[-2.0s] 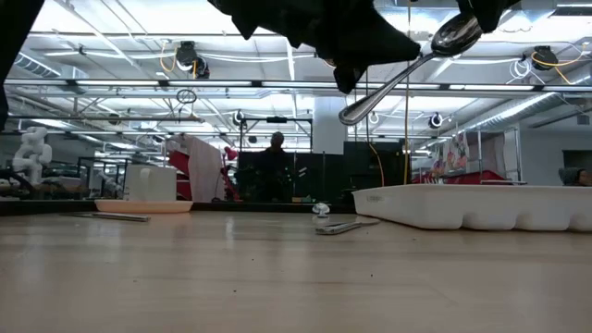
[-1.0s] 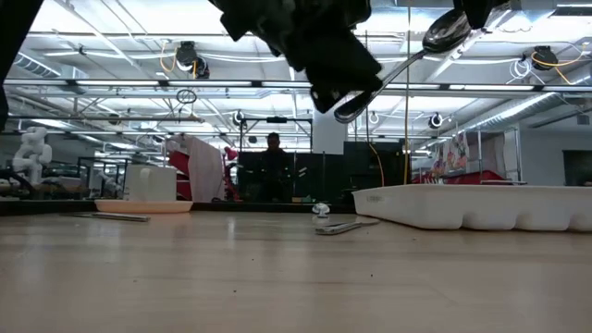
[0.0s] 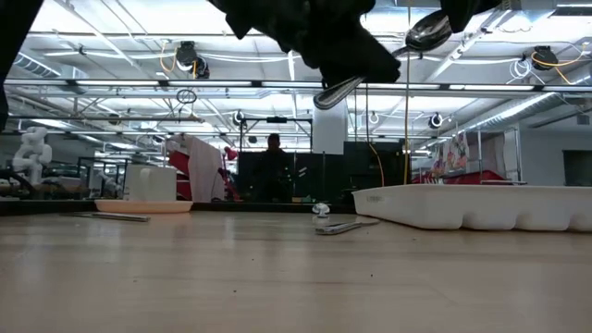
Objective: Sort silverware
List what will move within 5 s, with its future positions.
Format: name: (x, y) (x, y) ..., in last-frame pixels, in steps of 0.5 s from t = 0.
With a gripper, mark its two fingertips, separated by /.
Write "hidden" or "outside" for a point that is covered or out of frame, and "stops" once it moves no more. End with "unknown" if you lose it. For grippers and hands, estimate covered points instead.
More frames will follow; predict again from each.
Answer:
metal spoon: (388, 59) (388, 67) (388, 58) (390, 26) (395, 12) (418, 33) (473, 66) (530, 125) (525, 163) (501, 175) (504, 180)
robot's left gripper: (398, 76)/(397, 67) (392, 84)/(392, 83) (394, 80)/(395, 80) (410, 19)/(410, 19) (417, 3)/(418, 2) (414, 11)/outside (312, 67)/(306, 29) (294, 59)/(287, 21) (292, 68)/(288, 35) stops
robot's right gripper: (458, 34)/(458, 34) (449, 35)/(450, 38) (405, 33)/(415, 44) outside/(430, 1) outside outside (467, 23)/(467, 23) (493, 114)/(493, 114) (490, 157)/(490, 157) (476, 162)/(476, 162) (490, 191)/(490, 191)

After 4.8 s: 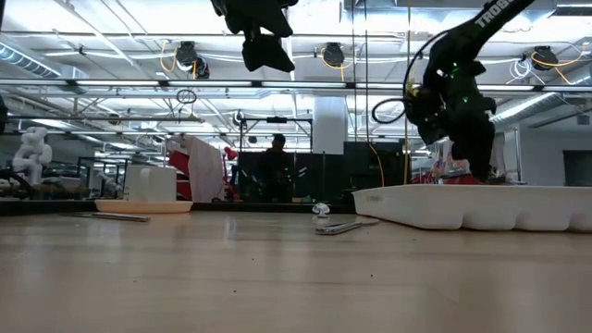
robot's left gripper: (292, 70)/(289, 37) (292, 71)/(290, 40) (292, 71)/(290, 40) (261, 100)/(263, 85) (109, 198)/(82, 205) outside outside outside outside (135, 19)/(137, 18) outside
robot's right gripper: (482, 177)/(482, 177) (492, 201)/(492, 201) (492, 199)/(495, 201) (459, 144)/(465, 147) (429, 76)/(435, 84) (422, 79)/(427, 87) (416, 86)/(420, 94) (415, 80)/(419, 90) (410, 74)/(414, 84) (376, 51)/(375, 67) outside/(344, 3)

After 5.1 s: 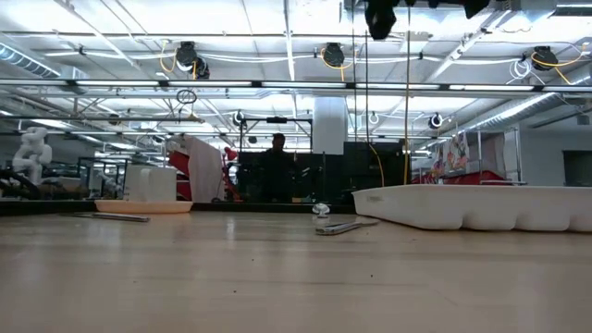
robot's right gripper: outside outside outside outside outside outside outside outside outside outside (405, 25)/(405, 25)

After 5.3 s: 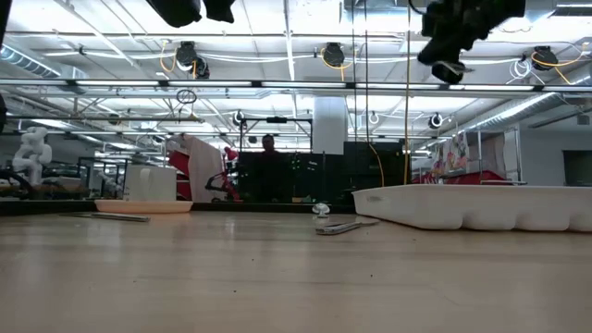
metal spoon: (450, 71) (480, 117) (485, 146) (490, 171) (493, 179) hidden hidden hidden hidden hidden (500, 170)
robot's right gripper: (417, 59)/(417, 59) (450, 114)/(450, 114) (466, 161)/(466, 161) (474, 171)/(474, 171) (478, 183)/(478, 183) (482, 193)/(482, 193) (481, 193)/(483, 194) (480, 191)/(484, 194) (481, 192)/(481, 192) (505, 172)/(505, 172) (486, 165)/(486, 165)

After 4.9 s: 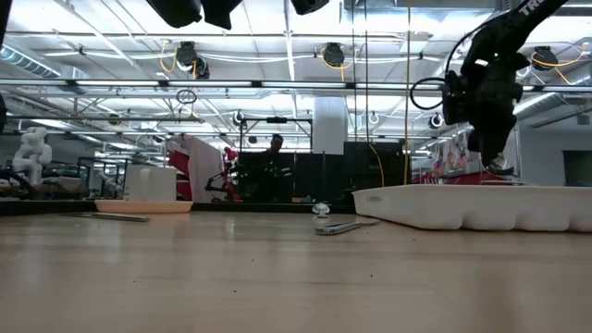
metal spoon: (500, 167) (500, 179) (501, 183) hidden hidden hidden hidden hidden hidden hidden hidden
robot's left gripper: outside outside outside outside outside (185, 189)/(202, 182) (117, 132)/(145, 128) (143, 132)/(163, 134) (139, 182)/(132, 185) (120, 199)/(107, 201) (138, 196)/(119, 198)
robot's right gripper: (487, 163)/(487, 163) (486, 178)/(486, 179) (492, 187)/(492, 187) (491, 184)/(491, 190) (442, 112)/(442, 117) (454, 35)/(452, 44) (465, 30)/(462, 40) (455, 28)/(453, 37) (444, 39)/(442, 49) (436, 52)/(434, 61) (432, 52)/(430, 61)

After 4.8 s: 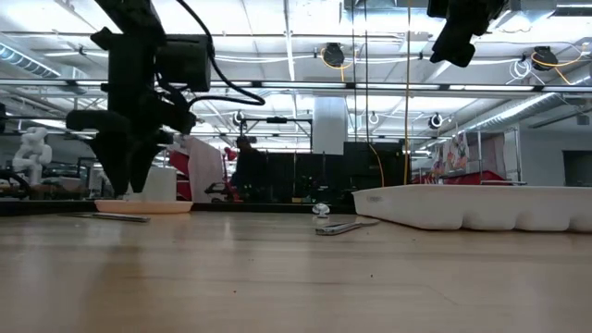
metal table knife: (108, 216) (108, 216) (121, 217) (180, 217) (210, 218) (211, 218) (211, 218) (210, 218) (223, 212) (250, 195) (272, 182)
robot's left gripper: (138, 193)/(122, 195) (139, 213)/(117, 216) (120, 234)/(116, 234) (171, 209)/(171, 209) (246, 117)/(246, 117) outside outside outside outside stops
robot's right gripper: (432, 52)/(431, 61) (432, 52)/(430, 61) (432, 51)/(430, 61) (432, 51)/(430, 61) (394, 78)/(392, 88) (272, 146)/(270, 154) (227, 200)/(227, 201) (244, 240)/(244, 239) (257, 231)/(257, 231) (292, 201)/(292, 201) (323, 163)/(323, 163)

